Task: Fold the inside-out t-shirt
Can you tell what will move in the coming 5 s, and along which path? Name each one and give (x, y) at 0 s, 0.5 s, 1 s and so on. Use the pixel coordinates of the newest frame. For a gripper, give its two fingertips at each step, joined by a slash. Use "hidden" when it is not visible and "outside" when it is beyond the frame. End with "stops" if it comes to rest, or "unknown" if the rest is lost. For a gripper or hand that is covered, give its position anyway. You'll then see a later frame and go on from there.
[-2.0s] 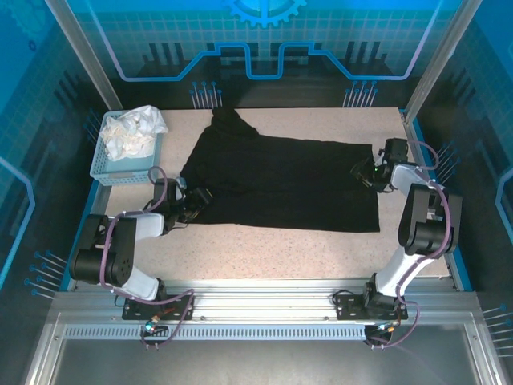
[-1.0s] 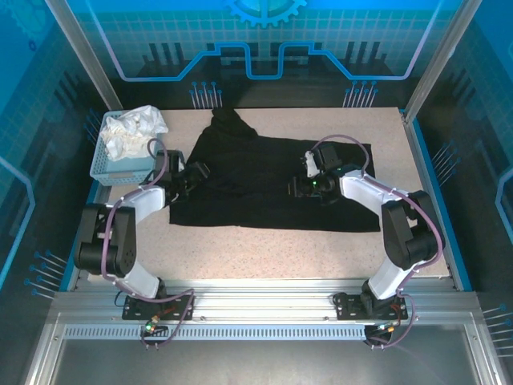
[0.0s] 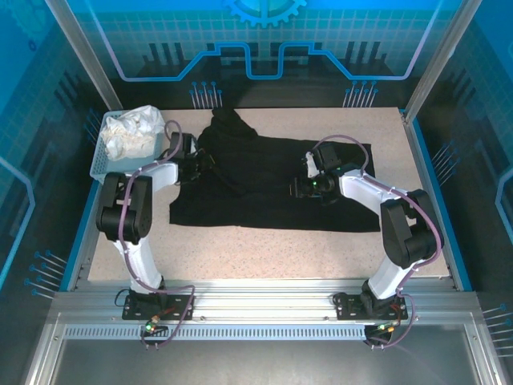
robot's left gripper: (211, 164)/(211, 164) (213, 158)/(222, 151) (198, 192)/(209, 183) (194, 200)/(206, 191) stops
robot's right gripper: (294, 191)/(306, 191) (295, 191)/(307, 191) (239, 181)/(252, 180) (222, 176)/(233, 176) (230, 166)/(230, 166) (226, 170)/(236, 170) (230, 179)/(233, 179) (233, 176)/(235, 176) stops

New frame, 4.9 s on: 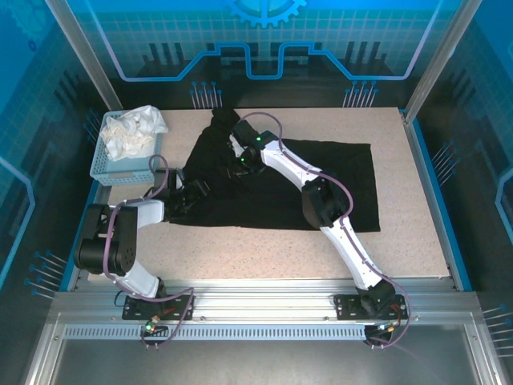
black t-shirt: (272, 178) (272, 178) (272, 178) (272, 178) (272, 178) (272, 188) (272, 198) (272, 206) stops
robot's left gripper: (195, 198)/(206, 190) (195, 198)/(205, 189) (195, 198)/(205, 189) (195, 198)/(205, 189) (195, 198)/(205, 189) (201, 195)/(210, 185) (204, 209)/(213, 200) (192, 188)/(204, 178) (197, 163)/(210, 153) (199, 156)/(212, 146) (207, 134)/(220, 126)
robot's right gripper: (232, 175)/(236, 174) (233, 178)/(236, 178) (236, 175)/(236, 174) (243, 171)/(243, 171) (256, 176)/(264, 175) (331, 198)/(343, 202) (340, 217)/(350, 224) (360, 181)/(373, 190) (365, 163)/(377, 170) (366, 167)/(373, 171) (367, 168)/(368, 168)

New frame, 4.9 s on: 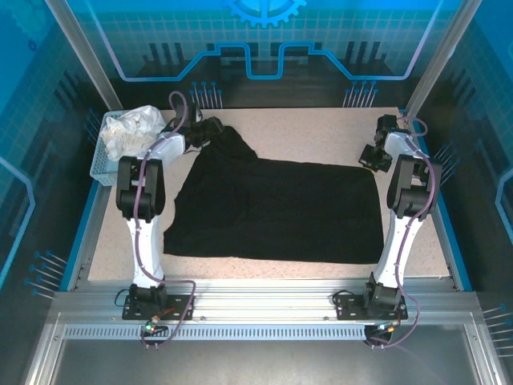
black t-shirt: (272, 206) (272, 206) (272, 206) (272, 208) (272, 211) (273, 217) (273, 220) stops
robot's left gripper: (206, 137)/(219, 128) (211, 131)/(221, 124) (216, 132)/(219, 130) (218, 130)/(218, 130) (203, 136)/(203, 136) (189, 164)/(190, 164) (185, 196)/(185, 196) (189, 218)/(189, 218) stops
robot's right gripper: (368, 168)/(368, 168) (366, 167)/(366, 167) (366, 167)/(366, 167) (367, 162)/(367, 162) (373, 169)/(373, 169) (382, 186)/(382, 186) (379, 202)/(380, 203) (374, 207)/(383, 212) (258, 219)/(277, 203) (211, 234)/(225, 210) (221, 217)/(231, 204)

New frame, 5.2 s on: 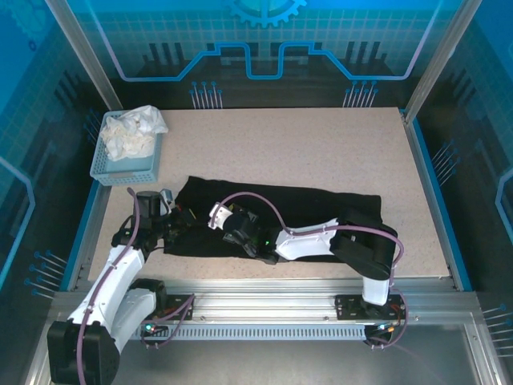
black t-shirt: (273, 221) (273, 221) (273, 221) (273, 221) (274, 222) (275, 222) (276, 223) (238, 208) (228, 203) (246, 202) (248, 203)
robot's left gripper: (192, 217)/(193, 217) (192, 218)/(192, 218) (181, 228)/(194, 217) (172, 207)/(193, 193) (179, 208)/(198, 197) (205, 211)/(209, 209) (202, 205)/(202, 204) (152, 171)/(153, 171) (172, 168)/(173, 168) (263, 184)/(273, 184) (236, 185)/(252, 181)
robot's right gripper: (226, 216)/(231, 209) (234, 223)/(235, 222) (239, 251)/(241, 237) (239, 219)/(247, 210) (249, 219)/(257, 211) (249, 219)/(258, 212) (255, 213)/(265, 206) (275, 197)/(285, 194) (293, 195)/(306, 193) (309, 189)/(324, 188) (300, 192)/(315, 191)

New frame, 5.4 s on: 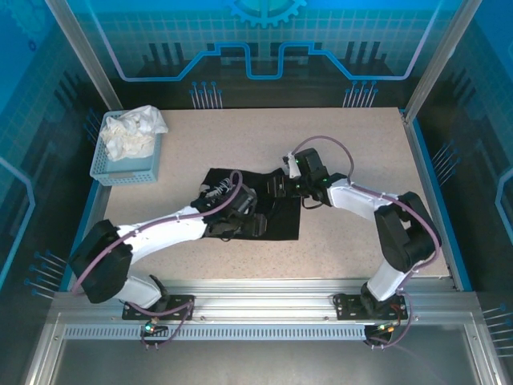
black t-shirt: (249, 205) (249, 205) (249, 205) (249, 205) (249, 205) (249, 205) (249, 205) (249, 205) (250, 206) (251, 207) (262, 216)
robot's left gripper: (243, 223)/(260, 225) (255, 225)/(256, 225) (281, 216)/(282, 216) (302, 218)/(313, 222) (245, 203)/(260, 203) (240, 212)/(255, 211) (239, 213)/(253, 213) (242, 215)/(257, 216) (270, 235)/(283, 239) (219, 181)/(233, 176) (221, 218)/(234, 213)
robot's right gripper: (271, 187)/(285, 186) (277, 190)/(281, 189) (282, 179)/(284, 179) (289, 174)/(298, 175) (290, 189)/(301, 190) (280, 177)/(287, 178) (298, 180)/(298, 180) (300, 179)/(309, 180) (298, 205)/(307, 206) (281, 226)/(291, 227) (291, 193)/(302, 195)

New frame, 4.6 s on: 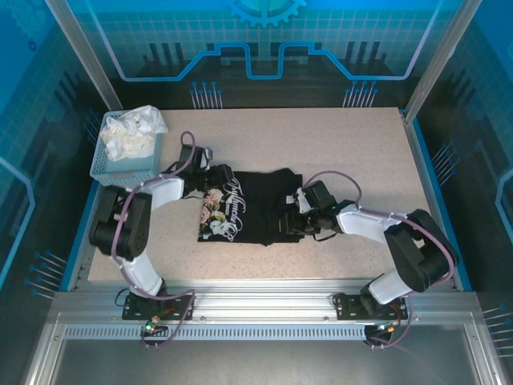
black t-shirt: (252, 207) (264, 218) (271, 225) (271, 225) (271, 225) (270, 225) (267, 217) (266, 177) (266, 141) (266, 187) (265, 182)
robot's left gripper: (218, 181)/(231, 175) (224, 225)/(238, 221) (226, 206)/(243, 201) (232, 190)/(249, 185) (244, 196)/(255, 193) (248, 195)/(252, 194) (244, 188)/(245, 188) (241, 171)/(242, 171) (235, 119)/(236, 118) (236, 194)/(237, 194) (230, 181)/(236, 178)
robot's right gripper: (282, 227)/(292, 228) (290, 187)/(300, 189) (290, 174)/(309, 175) (297, 192)/(317, 193) (293, 198)/(308, 198) (299, 197)/(306, 198) (296, 185)/(297, 186) (295, 166)/(296, 166) (301, 111)/(301, 111) (300, 182)/(300, 182) (290, 167)/(298, 168)

